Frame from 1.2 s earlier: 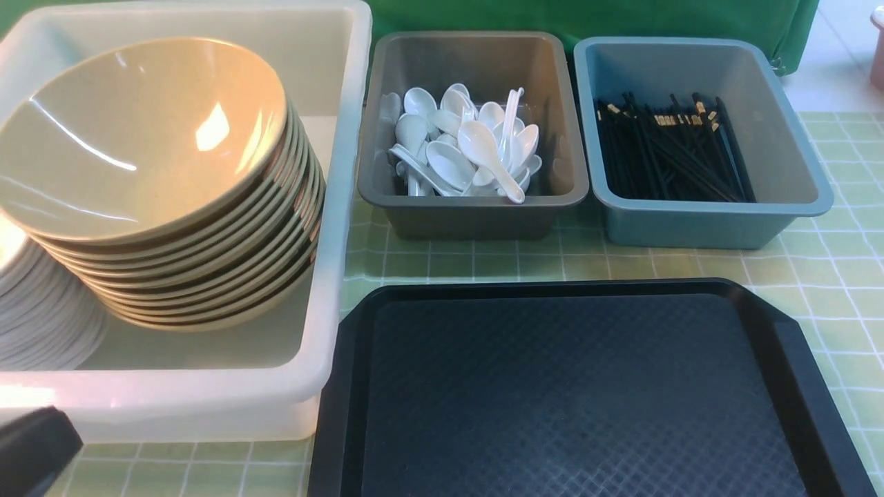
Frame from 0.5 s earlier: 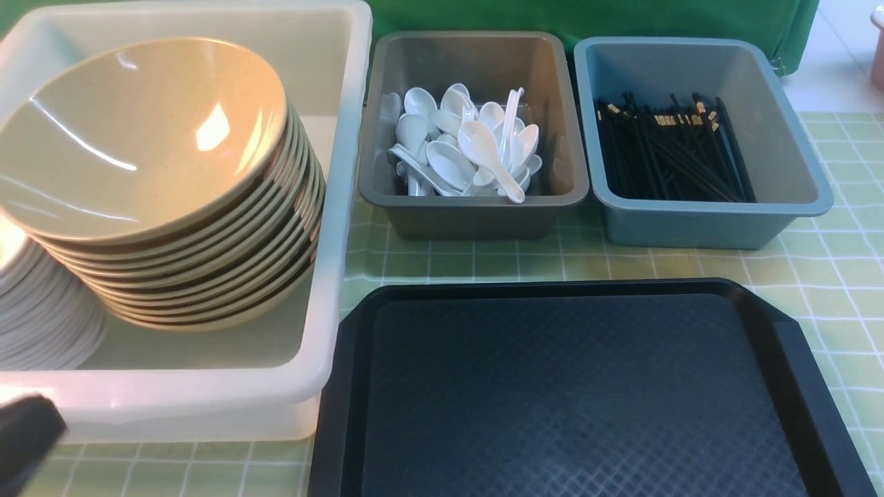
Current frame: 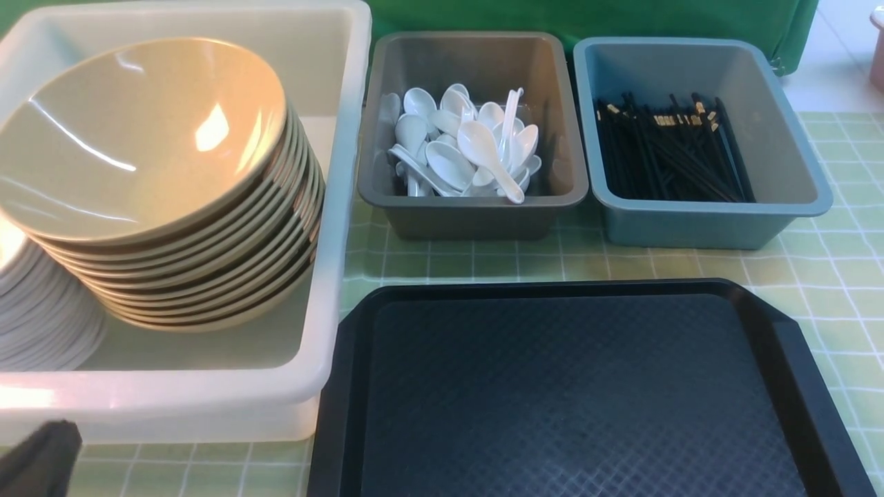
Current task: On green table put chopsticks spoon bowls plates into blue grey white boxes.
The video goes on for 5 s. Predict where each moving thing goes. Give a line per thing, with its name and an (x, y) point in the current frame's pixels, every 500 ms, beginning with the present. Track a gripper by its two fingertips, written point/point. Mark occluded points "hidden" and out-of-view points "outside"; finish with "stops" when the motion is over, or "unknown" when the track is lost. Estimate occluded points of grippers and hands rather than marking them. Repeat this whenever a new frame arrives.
robot's left gripper: (69, 426)/(69, 426) (103, 454)/(103, 455) stops

